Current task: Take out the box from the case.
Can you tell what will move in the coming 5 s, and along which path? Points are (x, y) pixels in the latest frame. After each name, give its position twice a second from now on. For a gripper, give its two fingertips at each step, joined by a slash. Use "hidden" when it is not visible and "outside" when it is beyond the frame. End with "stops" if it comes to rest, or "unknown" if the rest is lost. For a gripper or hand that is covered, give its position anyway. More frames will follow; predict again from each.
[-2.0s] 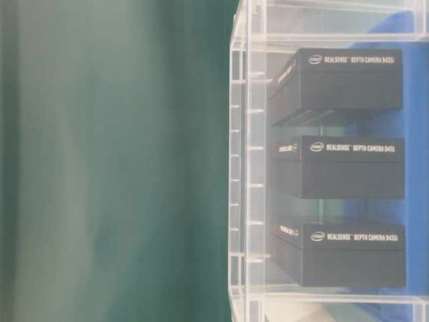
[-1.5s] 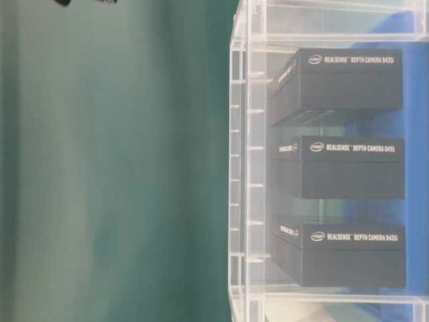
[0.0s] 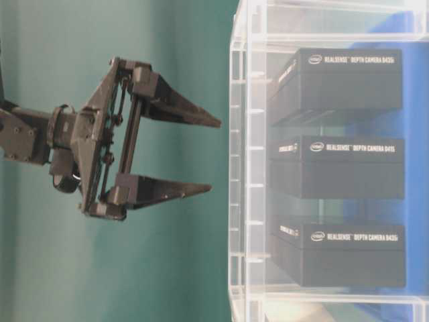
right gripper: (220, 124)/(210, 187) (222, 129)/(213, 192) (224, 134)/(215, 197) (228, 137)/(219, 200) (234, 138)/(227, 201) (240, 138)/(234, 201) (263, 138)/(258, 201) (286, 138)/(283, 201) (303, 137)/(301, 201) (311, 137)/(308, 202) (312, 136)/(310, 195)

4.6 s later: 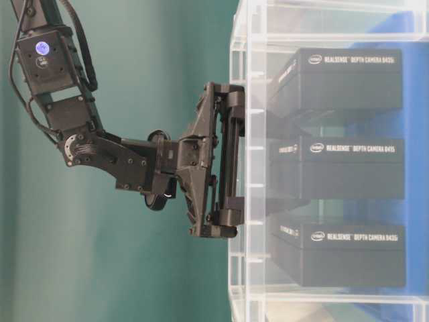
black RealSense D415 box: (337, 168) (337, 164) (329, 165) (294, 165) (246, 156) (213, 155) (179, 153) (158, 152) stops
right gripper: (312, 137)/(310, 202) (313, 135)/(310, 195) (302, 136)/(300, 196) (265, 136)/(263, 195) (217, 127)/(214, 187) (183, 124)/(180, 185) (149, 122)/(146, 183) (127, 120)/(125, 182) stops

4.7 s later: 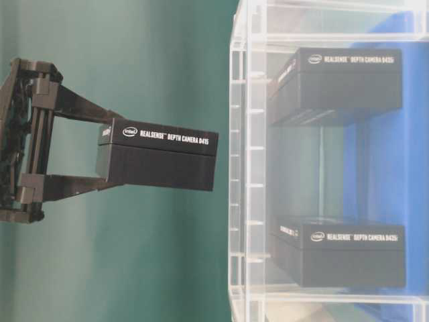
black RealSense D415 box: (158, 154) (159, 154) (159, 154) (156, 153) (149, 158) (124, 155) (117, 150) (232, 129) (376, 131) (404, 146) (410, 151)
right gripper: (128, 123)/(125, 184) (128, 123)/(125, 184) (128, 123)/(125, 184) (123, 122)/(121, 188) (110, 123)/(106, 201) (71, 103)/(64, 212) (46, 88)/(37, 217) (166, 82)/(163, 201) (330, 90)/(330, 203) (415, 97)/(415, 209) (428, 94)/(428, 211)

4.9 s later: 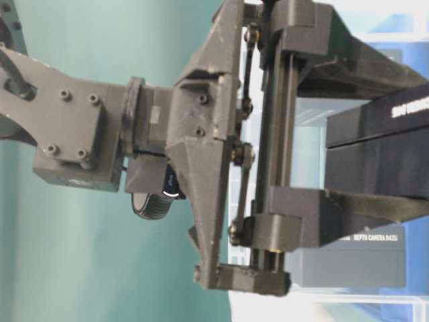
black RealSense D415 box: (409, 148) (414, 161) stops
right gripper: (428, 95)/(428, 207) (428, 92)/(428, 225) (428, 90)/(428, 221) (313, 99)/(298, 224) (198, 107)/(170, 228) outside outside outside outside outside outside

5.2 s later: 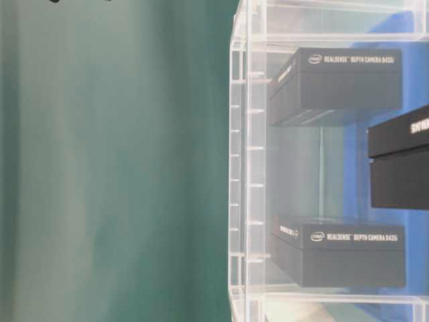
left gripper: outside (158, 256)/(167, 319) (155, 217)/(166, 283) (156, 212)/(166, 278) (164, 214)/(172, 280) (194, 219)/(201, 287) (236, 221)/(241, 286) (273, 214)/(276, 281) (293, 213)/(293, 278) (297, 219)/(293, 283) (298, 221)/(293, 283)

